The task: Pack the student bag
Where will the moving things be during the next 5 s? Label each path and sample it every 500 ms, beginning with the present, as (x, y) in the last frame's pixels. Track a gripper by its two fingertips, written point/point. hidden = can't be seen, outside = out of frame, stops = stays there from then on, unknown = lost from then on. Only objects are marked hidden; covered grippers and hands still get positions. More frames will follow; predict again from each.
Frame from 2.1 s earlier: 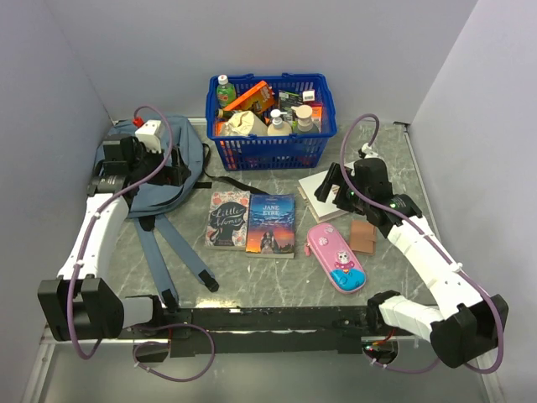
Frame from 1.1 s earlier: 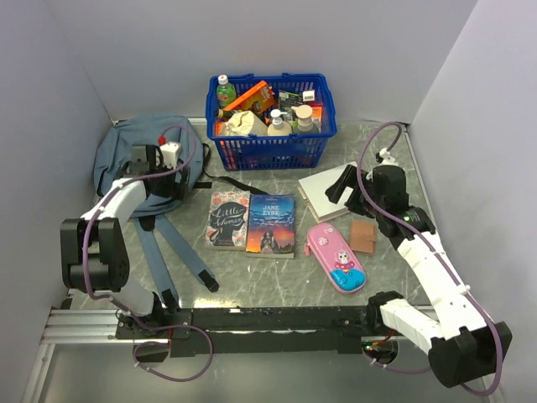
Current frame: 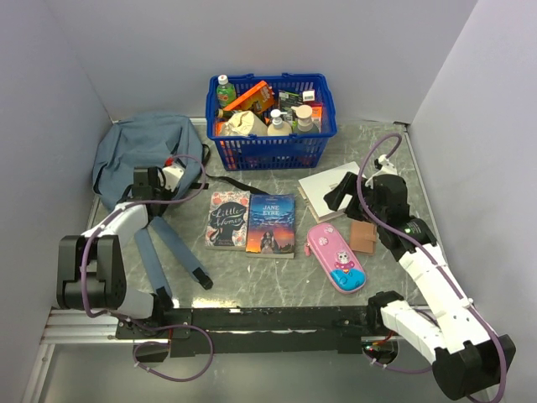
blue-grey backpack: (149, 166) (149, 163) (156, 163) (155, 163) (157, 164) (157, 164) (157, 162) (150, 155) (142, 149) (158, 131) (162, 73)
robot's left gripper: (149, 199)/(159, 205) (152, 187)/(152, 187) (163, 164)/(163, 164) (199, 194)/(208, 205) (126, 188)/(150, 205) (122, 188)/(140, 210) (133, 199)/(135, 201) (111, 155)/(111, 155) (92, 102)/(92, 102) (157, 127)/(157, 127) (96, 0)/(96, 0)
robot's right gripper: (326, 197)/(348, 204) (326, 197)/(347, 204) (327, 198)/(346, 203) (320, 201)/(342, 206) (314, 205)/(339, 209) (315, 205)/(340, 208) (315, 205)/(339, 208) (318, 205)/(340, 207) (318, 207)/(340, 209) (317, 208)/(339, 210) (312, 210)/(333, 212)

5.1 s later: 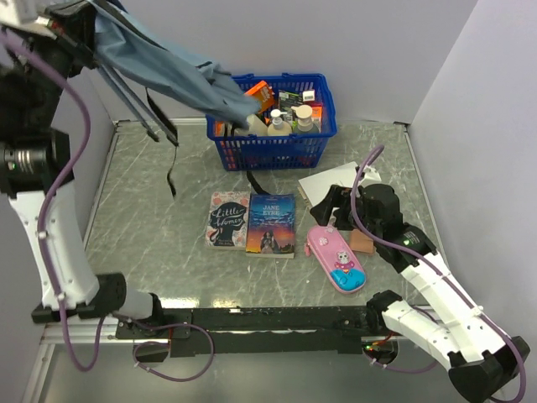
blue-grey backpack: (163, 67) (191, 143) (231, 200) (235, 227) (235, 227) (235, 227) (233, 228) (231, 231) (226, 232) (223, 237) (224, 246)
robot's left gripper: outside (168, 128)/(168, 128) (230, 210)/(246, 230) (229, 167)/(249, 191) (210, 197)/(224, 218) (213, 202)/(222, 225) (215, 217)/(216, 219) (214, 218)/(214, 219) (209, 223)/(209, 224) (195, 215)/(196, 216) (198, 210)/(207, 226)
robot's right gripper: (312, 210)/(333, 212) (311, 208)/(333, 209) (305, 211)/(327, 213) (290, 223)/(313, 223) (269, 259)/(291, 255) (282, 258)/(286, 258) (290, 258)/(300, 256) (275, 257)/(297, 256) (284, 258)/(284, 258) (284, 206)/(284, 206) (297, 237)/(303, 236)

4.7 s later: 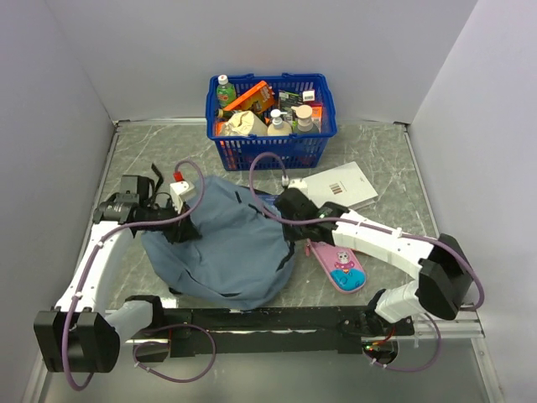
blue-grey backpack: (222, 244) (226, 248) (230, 252) stops
robot's left gripper: (200, 234)/(201, 235) (201, 191)/(212, 208) (241, 194)/(241, 214) (244, 198)/(243, 217) (248, 202)/(245, 216) (248, 207)/(246, 217) (248, 209)/(245, 222) (247, 215)/(245, 224) (248, 220)/(247, 220) (255, 212)/(254, 214) (253, 210)/(252, 216)
robot's right gripper: (290, 232)/(290, 232) (293, 232)/(310, 229) (291, 228)/(308, 224) (286, 232)/(301, 228) stops

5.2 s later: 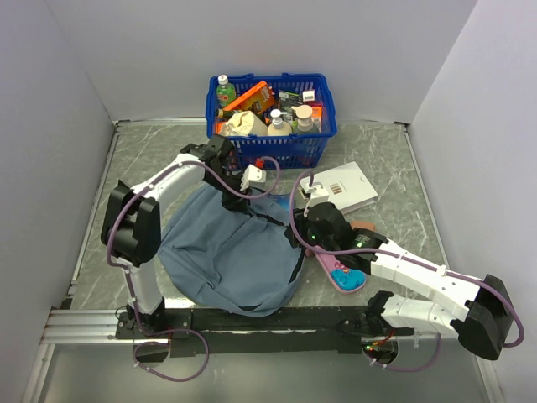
robot's left gripper: (250, 205)/(249, 213) (251, 205)/(250, 214) (251, 213)/(251, 214) (250, 212)/(250, 212) (248, 214)/(248, 214) (242, 223)/(242, 223) (241, 224)/(241, 224) (235, 228)/(235, 228) (216, 243)/(216, 243) (204, 256)/(204, 256) (213, 240)/(213, 240)
robot's right gripper: (286, 232)/(297, 229) (286, 232)/(297, 229) (286, 233)/(296, 230) (286, 233)/(295, 231) (287, 232)/(295, 230) (279, 227)/(289, 224) (278, 222)/(284, 220) (279, 219)/(279, 219) (283, 215)/(283, 215) (277, 213)/(289, 212) (256, 217)/(256, 217)

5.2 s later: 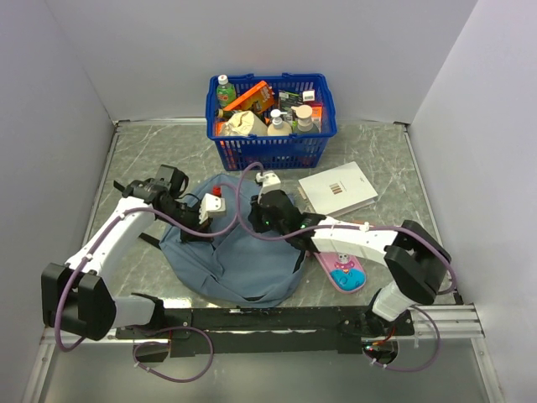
blue-grey backpack: (234, 243) (233, 243) (233, 243) (233, 244) (234, 245) (235, 247) (236, 247) (237, 247) (238, 253) (238, 259) (238, 259)
robot's left gripper: (213, 241)/(213, 241) (213, 241)/(213, 241) (212, 240)/(212, 240) (214, 230)/(214, 236) (235, 210)/(242, 231) (228, 217)/(239, 240) (233, 224)/(237, 232) (237, 225)/(237, 225) (236, 237)/(236, 237) stops
robot's right gripper: (249, 217)/(251, 216) (238, 215)/(248, 212) (252, 229)/(259, 227) (254, 238)/(258, 237) (255, 239)/(256, 239) (257, 239)/(257, 239) (258, 240)/(258, 240) (258, 238)/(258, 238) (268, 220)/(286, 221) (360, 222)/(379, 240) (364, 238)/(380, 258)

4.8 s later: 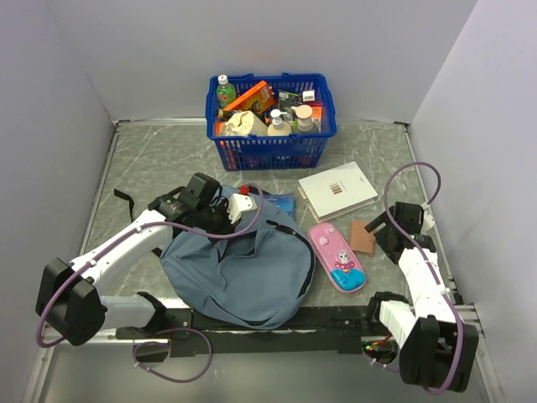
brown leather wallet: (362, 237) (361, 236) (358, 232) (357, 226) (355, 222) (353, 217) (350, 215) (349, 214) (349, 214) (348, 214) (342, 207)
robot's right gripper: (370, 230)/(387, 251) (361, 235)/(376, 254) (356, 233)/(365, 247) (357, 224)/(365, 236) (355, 222)/(361, 233) (348, 223)/(353, 230) (350, 222)/(350, 222) (353, 214)/(362, 226) (355, 219)/(364, 234) (353, 208)/(360, 222) (349, 207)/(353, 215)

